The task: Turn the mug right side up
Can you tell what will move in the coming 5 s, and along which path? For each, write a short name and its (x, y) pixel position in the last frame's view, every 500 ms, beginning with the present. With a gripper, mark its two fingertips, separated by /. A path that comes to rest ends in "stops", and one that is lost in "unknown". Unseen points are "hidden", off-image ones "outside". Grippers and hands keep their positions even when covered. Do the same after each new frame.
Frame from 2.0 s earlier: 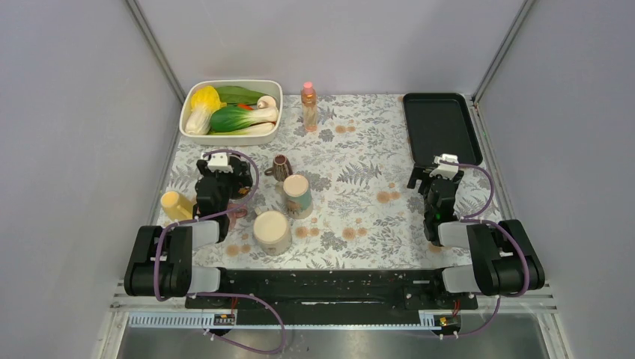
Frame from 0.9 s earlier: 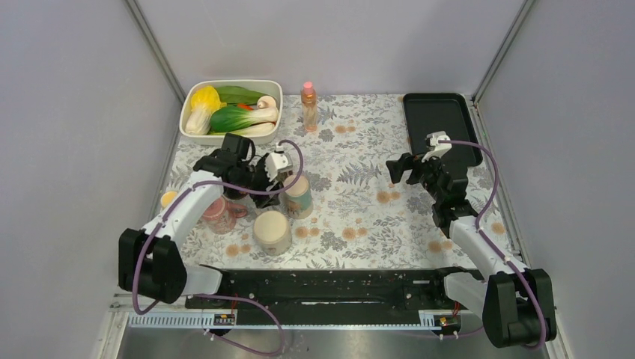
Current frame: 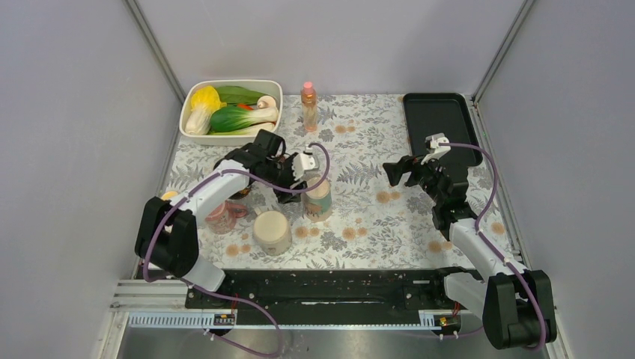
tall cream mug with teal print: (317, 198) (319, 198) (330, 201) (335, 177) (339, 141) (356, 128) (389, 118) (420, 124) (433, 139) stops
robot's left gripper: (297, 183)/(301, 200) (305, 178)/(303, 197) (314, 196)/(314, 199) (317, 181)/(319, 184) (323, 148)/(325, 149) (331, 149)/(334, 151) (293, 130)/(312, 139) (272, 151)/(291, 167) (269, 166)/(287, 182) (265, 164)/(282, 178) (270, 153)/(287, 169)
robot's right gripper: (384, 163)/(407, 157) (382, 165)/(404, 158) (382, 165)/(404, 158) (377, 170)/(396, 167) (349, 169)/(357, 169) (347, 146)/(347, 145) (374, 133)/(376, 133) (418, 123)/(420, 123) (424, 138)/(426, 137) (417, 140)/(427, 139) (413, 130)/(439, 128)

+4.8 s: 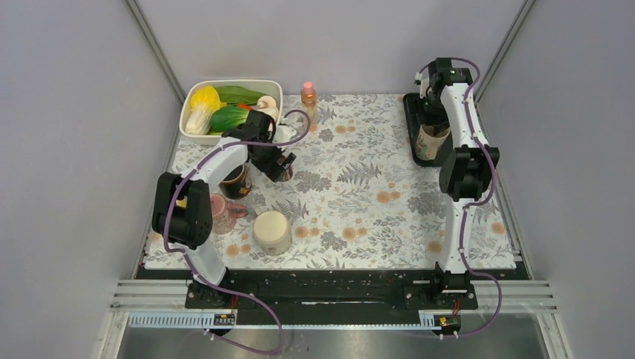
small brown mug: (281, 168) (281, 168) (280, 169) (282, 170) (293, 160) (308, 142) (310, 133) (331, 121) (353, 108) (400, 107) (471, 122)
robot's left gripper: (263, 162)/(281, 178) (275, 153)/(290, 167) (276, 161)/(289, 172) (276, 165)/(287, 174) (287, 153)/(299, 160) (299, 135)/(309, 142) (301, 126)/(311, 133) (310, 129)/(318, 138) (299, 128)/(311, 143) (271, 137)/(290, 151) (266, 154)/(285, 168)
robot's right gripper: (412, 136)/(433, 134) (411, 132)/(438, 130) (402, 133)/(429, 129) (396, 135)/(423, 131) (336, 156)/(354, 150) (322, 127)/(326, 133) (323, 125)/(327, 134) (317, 125)/(316, 130) (324, 124)/(324, 125) (437, 76)/(439, 77) (464, 114)/(466, 114)

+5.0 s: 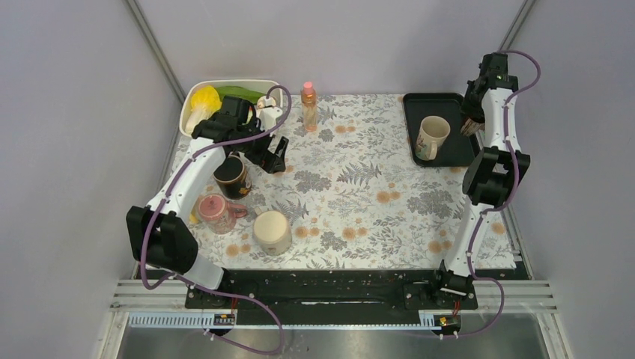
small brown mug: (471, 124) (466, 136) stops
wide floral mug with green interior: (272, 232) (272, 232) (272, 232) (272, 232) (272, 232) (281, 226) (293, 187) (303, 146) (311, 135) (317, 128) (347, 107)
robot's left gripper: (265, 154)/(285, 168) (265, 157)/(284, 172) (287, 186)/(299, 207) (248, 171)/(260, 192) (264, 193)/(253, 217) (269, 216)/(267, 219) (276, 186)/(277, 189) (290, 153)/(292, 154) (300, 150)/(302, 149) (306, 146)/(308, 146) (297, 148)/(310, 151)
robot's right gripper: (464, 117)/(466, 117) (455, 137)/(457, 137) (450, 133)/(468, 138) (461, 110)/(486, 116) (444, 114)/(470, 119) (438, 115)/(465, 118) (380, 125)/(404, 124) (333, 155)/(349, 159) (310, 150)/(315, 160) (313, 133)/(316, 139) (322, 133)/(324, 134)

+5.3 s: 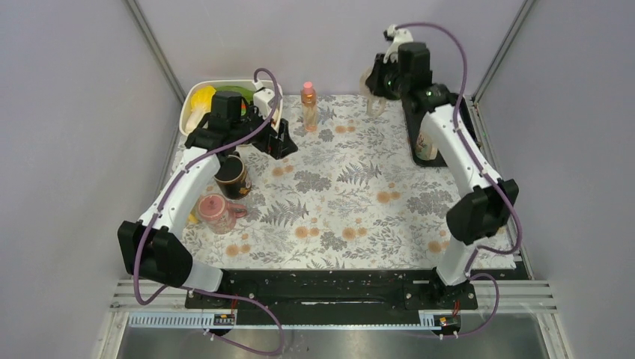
wide floral mug with green interior: (376, 87) (435, 92) (468, 101) (466, 111) (464, 115) (458, 116) (459, 117) (463, 119) stops
robot's left gripper: (278, 134)/(298, 147) (275, 149)/(293, 163) (275, 156)/(293, 169) (274, 160)/(291, 173) (273, 160)/(291, 172) (273, 160)/(291, 172) (273, 160)/(291, 172) (273, 159)/(291, 172) (273, 159)/(291, 172) (273, 158)/(291, 172) (274, 163)/(291, 178)
robot's right gripper: (367, 82)/(370, 82) (430, 86)/(433, 85) (452, 97)/(455, 96) (453, 114)/(455, 112) (454, 120)/(456, 119) (450, 119)/(456, 113) (451, 116)/(452, 115) (456, 124)/(457, 122) (460, 127)/(465, 121) (468, 113)/(481, 101) (399, 138)/(421, 120)

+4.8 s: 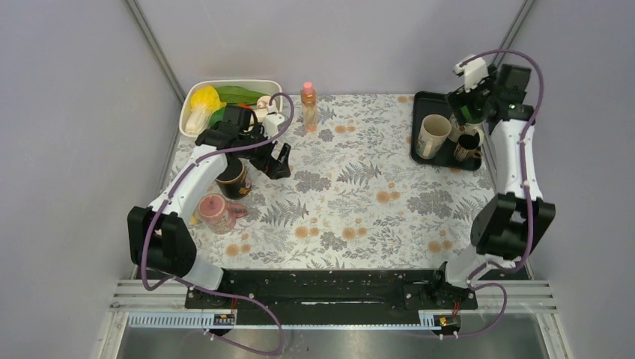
tall cream mug with teal print: (433, 136) (434, 135) (434, 135) (431, 138) (418, 149) (405, 161) (390, 175) (382, 186) stops
small brown mug: (466, 148) (466, 148) (467, 148) (464, 149) (450, 155) (437, 161) (419, 167) (410, 174) stops
wide floral mug with green interior: (466, 122) (466, 122) (466, 122) (462, 123) (443, 129) (424, 135) (400, 142) (386, 150) stops
black tray: (449, 131) (449, 131) (449, 131) (444, 133) (426, 139) (407, 146) (386, 160) (374, 170) stops
robot's left gripper: (273, 159)/(290, 174) (275, 166)/(292, 181) (275, 164)/(292, 179) (275, 164)/(292, 179) (273, 164)/(291, 179) (269, 161)/(286, 176) (267, 160)/(285, 175) (263, 160)/(281, 176) (231, 152)/(253, 165) (246, 182)/(253, 205) (242, 199)/(244, 219)
robot's right gripper: (453, 111)/(480, 93) (395, 162)/(410, 150) (406, 157)/(417, 149) (410, 162)/(416, 157) (410, 166)/(412, 164) (392, 188)/(394, 186) (380, 209)/(380, 206) (379, 228)/(378, 215) (354, 226)/(355, 197) (342, 228)/(345, 199) (339, 230)/(343, 201)

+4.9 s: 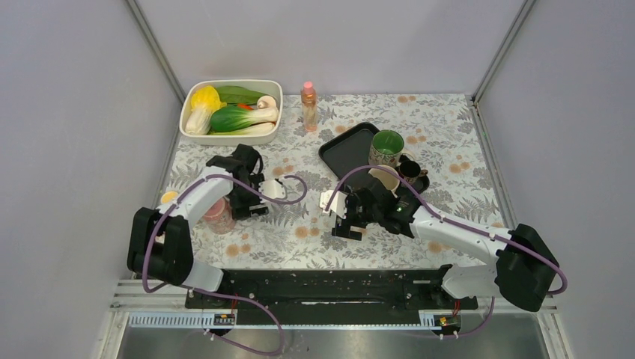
pink mug: (218, 213) (223, 209) (256, 190) (273, 180) (277, 176) (320, 147) (352, 123) (365, 123) (366, 130) stops
robot's left gripper: (242, 198)/(244, 219) (241, 210)/(241, 214) (260, 180)/(262, 183) (272, 170)/(274, 173) (274, 163)/(276, 167) (248, 135)/(270, 152) (238, 135)/(262, 151) (238, 135)/(262, 151) (240, 140)/(261, 157) (248, 141)/(265, 159) (230, 147)/(250, 157)
robot's right gripper: (340, 230)/(344, 201) (338, 229)/(342, 200) (309, 218)/(317, 191) (287, 196)/(297, 174) (282, 180)/(283, 178) (317, 155)/(318, 154) (350, 116)/(351, 115) (360, 128)/(361, 127) (360, 135)/(362, 133) (353, 134)/(373, 120) (360, 123)/(383, 107)

